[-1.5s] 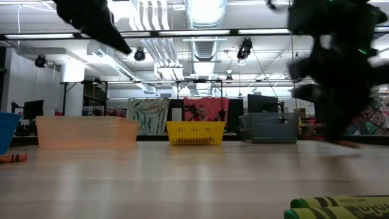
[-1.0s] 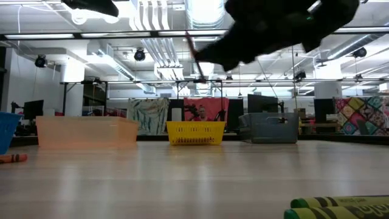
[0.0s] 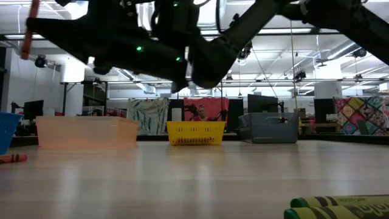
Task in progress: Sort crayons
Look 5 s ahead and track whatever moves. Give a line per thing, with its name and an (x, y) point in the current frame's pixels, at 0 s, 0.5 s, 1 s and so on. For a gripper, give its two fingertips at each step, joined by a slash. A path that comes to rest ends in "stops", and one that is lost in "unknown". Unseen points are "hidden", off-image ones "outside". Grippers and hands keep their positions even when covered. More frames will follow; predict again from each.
robot's left gripper: outside (108, 0)/outside (108, 0)/outside (108, 0)/outside (110, 2)/outside (121, 4)/outside (125, 16)/(124, 11) (134, 22)/(134, 18) (138, 34)/(140, 31) (126, 53)/(129, 48) (94, 95)/(97, 92)
robot's right gripper: (45, 21)/(45, 21) (4, 56)/(4, 56) outside/(0, 70) outside/(6, 62) (87, 41)/(86, 45) (213, 49)/(207, 55) (270, 72)/(266, 76) (224, 53)/(222, 54) (216, 59)/(216, 59) (216, 61)/(216, 61) (218, 65)/(218, 64)

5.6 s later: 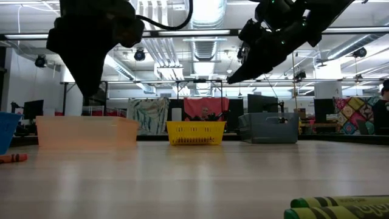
orange crayon: (11, 159) (11, 159) (11, 159) (11, 159) (11, 159) (11, 159) (16, 155) (40, 133) (64, 112) (18, 71) hidden
robot's left gripper: (89, 95)/(93, 94) (71, 109)/(74, 110) (50, 115)/(52, 116) (35, 123)/(37, 126) (20, 145)/(21, 149) (17, 152)/(18, 158) (19, 158)/(20, 162) (63, 154)/(63, 154) (103, 110)/(103, 110) (41, 71)/(41, 71) outside
robot's right gripper: (228, 80)/(228, 80) (235, 85)/(234, 86) (235, 85)/(234, 86) (235, 84)/(234, 85) (234, 84)/(233, 85) (233, 83)/(232, 84) (233, 83)/(232, 84) (233, 84)/(233, 85) (240, 90)/(239, 91) stops

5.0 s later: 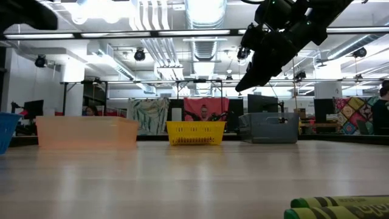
robot's left gripper: outside outside outside outside (34, 49)/(22, 45) outside outside outside outside outside outside
robot's right gripper: (238, 88)/(237, 89) (234, 83)/(234, 85) (234, 83)/(234, 85) (235, 81)/(234, 83) (241, 47)/(240, 51) outside/(271, 3) outside/(381, 50) (383, 60)/(371, 65) outside (362, 15)/(343, 21) (370, 137)/(353, 134)

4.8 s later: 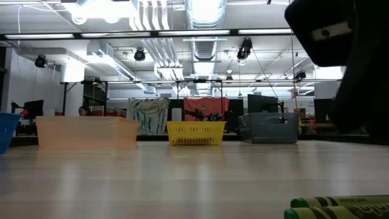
green crayon: (348, 203) (348, 203) (348, 203) (348, 203) (348, 203) (345, 202) (338, 197) (331, 192) (307, 169) (267, 129) (228, 90)
robot's right gripper: (362, 109)/(344, 107) (318, 122)/(310, 119) (324, 53)/(314, 58) outside/(351, 122) (387, 133)/(334, 137) (388, 179)/(335, 171) (360, 183)/(322, 176) (335, 205)/(319, 199) (323, 192)/(321, 192) (267, 140)/(266, 140) (221, 94)/(221, 94)

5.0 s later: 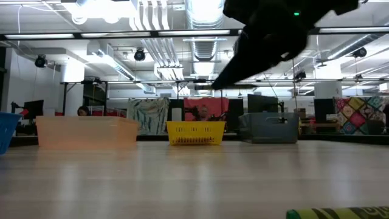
green crayon: (225, 87) (230, 89) (236, 91) (248, 100) hidden hidden hidden hidden hidden hidden hidden
robot's right gripper: (218, 91)/(218, 91) (214, 75)/(214, 75) (225, 87)/(225, 87) (242, 97)/(243, 97) (254, 110)/(254, 110) (256, 111)/(256, 111) (262, 119)/(262, 119) (262, 120)/(264, 120) (261, 118)/(264, 118) (260, 83)/(262, 84) (271, 46)/(271, 50)

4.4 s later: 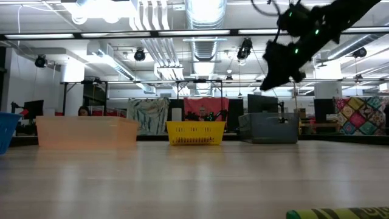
green crayon: (348, 215) (348, 215) (348, 215) (348, 215) (348, 215) (348, 215) (348, 215) (348, 215) (342, 211) (334, 194) (295, 122)
robot's right gripper: (261, 93)/(263, 93) (266, 52)/(266, 55) (325, 40)/(320, 48) outside outside (383, 110)/(348, 113) outside/(355, 154) outside/(364, 212) outside (372, 199)/(371, 199) (296, 114)/(296, 114)

